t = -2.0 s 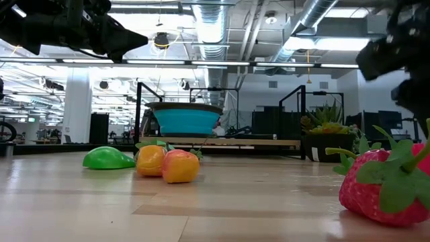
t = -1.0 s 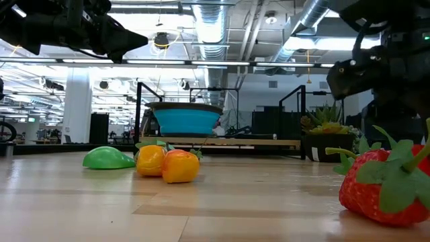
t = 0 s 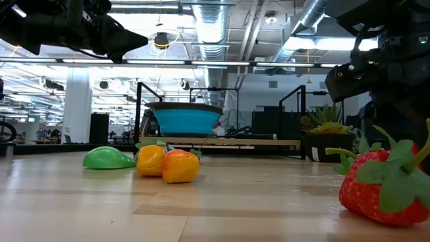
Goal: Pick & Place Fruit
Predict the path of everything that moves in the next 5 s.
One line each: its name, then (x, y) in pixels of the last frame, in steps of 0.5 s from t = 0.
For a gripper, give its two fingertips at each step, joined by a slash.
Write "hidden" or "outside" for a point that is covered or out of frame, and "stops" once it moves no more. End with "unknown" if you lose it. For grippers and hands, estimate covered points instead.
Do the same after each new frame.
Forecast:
robot's right gripper: outside/(411, 181) outside/(405, 172) (357, 158)/(345, 162) (348, 159)/(339, 161) (336, 134)/(331, 139) (327, 112)/(329, 116) (387, 108)/(393, 110) outside outside outside outside

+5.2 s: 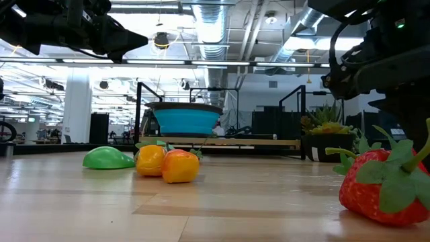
robot's right gripper: outside outside outside outside outside outside (385, 174)/(384, 171) (392, 159)/(369, 159) (413, 147)/(381, 138) (390, 85)/(379, 91) (394, 79)/(384, 90)

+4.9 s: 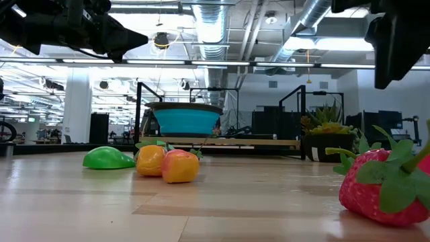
red toy fruit slice: (421, 165) (421, 164) (421, 163) (421, 165) (421, 168) hidden hidden hidden hidden hidden (358, 118)
robot's right gripper: (394, 79)/(382, 89) (370, 89)/(411, 103) (404, 127)/outside (426, 151)/outside (425, 164)/outside (427, 183)/outside (427, 187)/outside (427, 187)/outside (426, 186)/outside (423, 185)/outside (348, 137)/(370, 144)

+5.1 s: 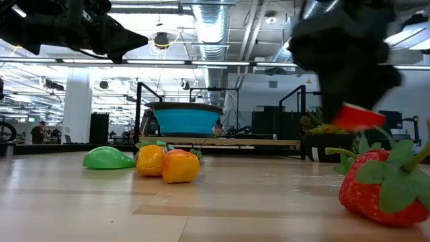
red toy fruit slice: (358, 118) (266, 76) (211, 56) (204, 76) (199, 99) hidden hidden hidden hidden hidden hidden
robot's right gripper: (324, 122)/(345, 131) (214, 64)/(228, 79) (201, 44)/(213, 56) (186, 73)/(199, 78) (182, 105)/(194, 105) (185, 107)/(198, 106) (196, 76)/(207, 77) (211, 76)/(213, 77) (220, 91)/(220, 91) (228, 86)/(228, 86) (255, 80)/(255, 80)

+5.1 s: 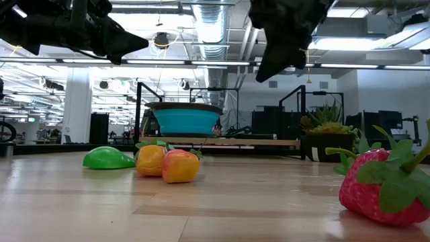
robot's left gripper: (149, 44)/(149, 44) (149, 44)/(149, 44) (149, 44)/(149, 44) (148, 44)/(148, 44) (148, 41)/(148, 41) (154, 46)/(154, 46) (161, 55)/(161, 55) (163, 44)/(163, 44) (163, 34)/(163, 34) (178, 33)/(178, 33) (187, 65)/(187, 65)
robot's right gripper: (256, 81)/(256, 81) (242, 80)/(242, 80) (242, 81)/(242, 82) (240, 80)/(240, 80) (256, 84)/(256, 84) (260, 78)/(260, 78) (262, 70)/(262, 70) (291, 59)/(291, 59) (311, 43)/(311, 43) (313, 46)/(313, 46) (313, 46)/(313, 46)

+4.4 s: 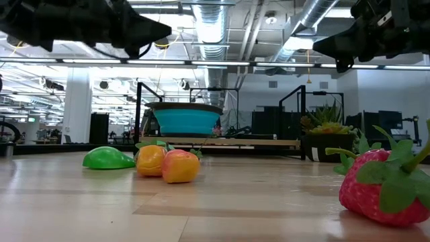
small strawberry with stem: (191, 157) (191, 157) (191, 157) (191, 157) (191, 157) (191, 157) (191, 157) (191, 157) (191, 157) (193, 144) (199, 82)
robot's left gripper: (172, 31)/(172, 31) (187, 61)/(187, 61) (188, 67)/(187, 65) (188, 71)/(189, 65) (192, 97)/(187, 97) (205, 119)/(201, 120) (214, 140)/(211, 141) (211, 145)/(209, 146) (211, 145)/(210, 145) (211, 144)/(211, 144) (218, 71)/(218, 70)

